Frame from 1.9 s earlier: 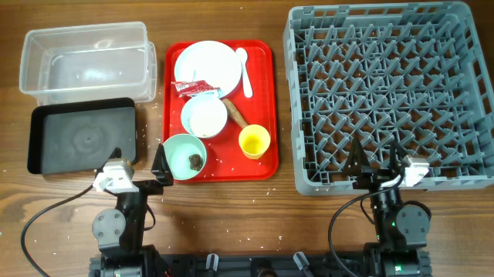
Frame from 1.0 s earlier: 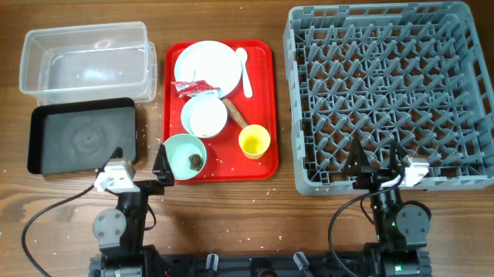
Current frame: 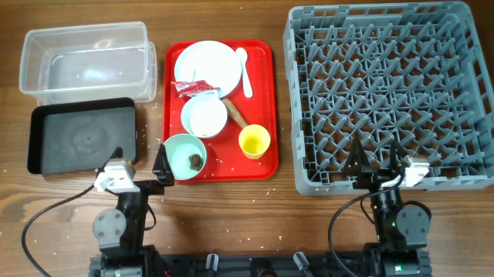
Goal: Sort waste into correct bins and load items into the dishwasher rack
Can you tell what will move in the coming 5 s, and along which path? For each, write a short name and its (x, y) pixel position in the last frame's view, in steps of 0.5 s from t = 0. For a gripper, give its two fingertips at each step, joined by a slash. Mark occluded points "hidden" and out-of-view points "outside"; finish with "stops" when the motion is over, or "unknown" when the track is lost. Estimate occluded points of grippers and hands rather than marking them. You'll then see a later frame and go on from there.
red wrapper: (194, 88) (194, 88) (194, 88) (194, 88) (195, 88) (198, 89) (201, 90) (200, 91) (192, 95) (188, 98) (188, 98)
robot's left gripper: (121, 148)/(161, 145) (121, 147)/(161, 145) (110, 130)/(156, 132) (126, 76)/(164, 70) (173, 54)/(205, 47) (192, 75)/(222, 60) (205, 76)/(214, 71) (208, 65)/(208, 65) (122, 25)/(122, 25) (88, 64)/(116, 40) (190, 71)/(222, 78)
robot's right gripper: (356, 138)/(392, 141) (350, 140)/(386, 139) (343, 123)/(388, 108) (335, 82)/(378, 61) (327, 85)/(365, 68) (322, 90)/(357, 78) (321, 92)/(356, 84) stops

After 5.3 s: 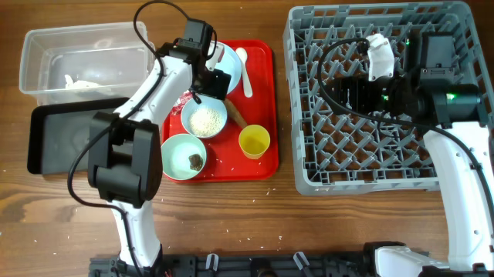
red wrapper: (188, 98) (188, 98) (179, 102) (171, 105) (171, 105) (174, 103) (175, 101) (176, 99) (175, 100) (177, 100) (181, 100)
robot's left gripper: (197, 84)/(224, 92) (211, 88)/(211, 88) (183, 76)/(193, 74) (163, 107)/(178, 95) (168, 107)/(178, 92) (178, 102)/(178, 101) (171, 90)/(189, 79) (171, 79)/(193, 87) (163, 86)/(181, 98) (170, 89)/(184, 102) (184, 100)/(184, 101)

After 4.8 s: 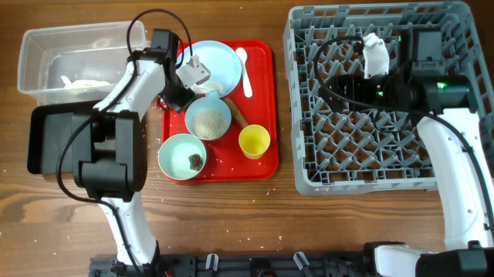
crumpled white napkin: (200, 80) (200, 80) (200, 80) (200, 80) (201, 81) (182, 77) (147, 68) (112, 60) (114, 75) hidden (114, 74)
red wrapper: (179, 100) (184, 101) (127, 29) hidden (114, 69) (116, 68) (116, 68) (116, 68) (118, 65) hidden (120, 63)
robot's left gripper: (179, 94)/(189, 106) (187, 102)/(187, 102) (124, 26)/(124, 26) (106, 45)/(143, 40) (182, 53)/(214, 50) (195, 76)/(204, 74) (193, 67)/(193, 67) (97, 35)/(97, 35) (82, 62)/(116, 46) (159, 85)/(194, 74) (214, 112)/(238, 110)
robot's right gripper: (320, 92)/(355, 86) (320, 91)/(355, 86) (320, 88)/(355, 84) (320, 87)/(355, 83) (320, 87)/(355, 83) (320, 88)/(355, 84) (320, 88)/(355, 84) (320, 86)/(355, 82) (320, 85)/(355, 82) (320, 78)/(354, 77) (320, 78)/(354, 77)

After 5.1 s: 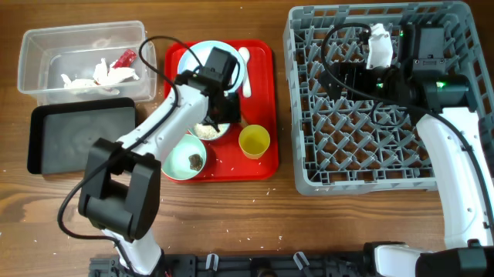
light blue bowl: (208, 119) (208, 119) (208, 115) (125, 125) (103, 125) (90, 108) (87, 111) (87, 107) (98, 98) (140, 100) (186, 111)
white rice: (208, 124) (208, 124) (208, 120) (125, 129) (98, 140) (96, 143) (96, 143) (96, 143) (96, 143) (96, 142) (94, 139)
robot's left gripper: (219, 116)/(237, 115) (224, 126)/(227, 126) (230, 109)/(230, 109) (145, 106)/(145, 106) (102, 109)/(102, 109) (77, 96)/(77, 96) (73, 98)/(73, 98) (73, 92)/(73, 92) (79, 88)/(79, 88) (164, 81)/(164, 81) (198, 106)/(200, 106)

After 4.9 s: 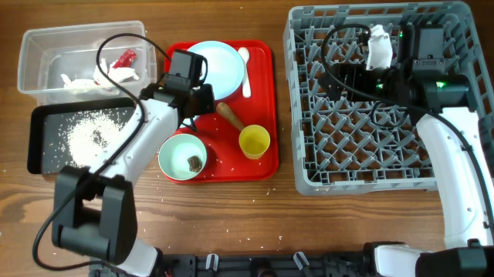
mint green bowl: (182, 157) (182, 157) (183, 158) (162, 138) (157, 130) (155, 127) (167, 139) (179, 151) (186, 158) stops
brown food scrap: (194, 164) (194, 164) (197, 165) (164, 140) hidden hidden hidden hidden (113, 136) (113, 136) hidden
robot's left gripper: (201, 101)/(201, 101) (196, 121)/(212, 119) (208, 157)/(208, 157) (181, 124)/(181, 124) (102, 108)/(102, 108) (169, 130)/(169, 130) (205, 153)/(210, 153) (220, 99)/(244, 95) (231, 120)/(243, 116) (237, 92)/(241, 92) (99, 128)/(101, 125)

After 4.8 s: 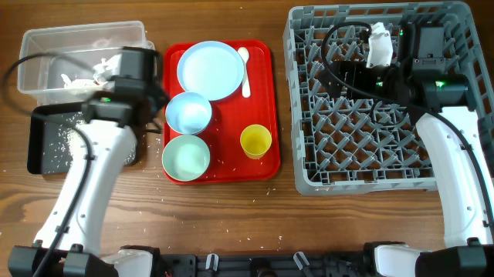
yellow cup: (255, 142) (255, 142) (250, 126) (244, 110) (239, 95) (233, 90) (231, 85) (294, 106) (329, 135) (323, 164) (322, 168)
robot's left gripper: (142, 101)/(145, 99) (82, 156)/(89, 137) (195, 103)/(214, 98) (239, 132)/(247, 133) (226, 99)/(226, 99) (223, 93)/(223, 93) (223, 90)/(223, 90) (209, 105)/(214, 101) (198, 116)/(209, 113) (197, 116)/(208, 112) (131, 104)/(149, 95)
robot's right gripper: (320, 76)/(353, 76) (319, 77)/(353, 77) (320, 75)/(353, 74) (319, 76)/(353, 76) (285, 79)/(309, 74) (235, 100)/(237, 84) (234, 95)/(237, 86) (282, 82)/(299, 83) (323, 138)/(348, 141) (307, 141)/(346, 147) (212, 116)/(240, 113)

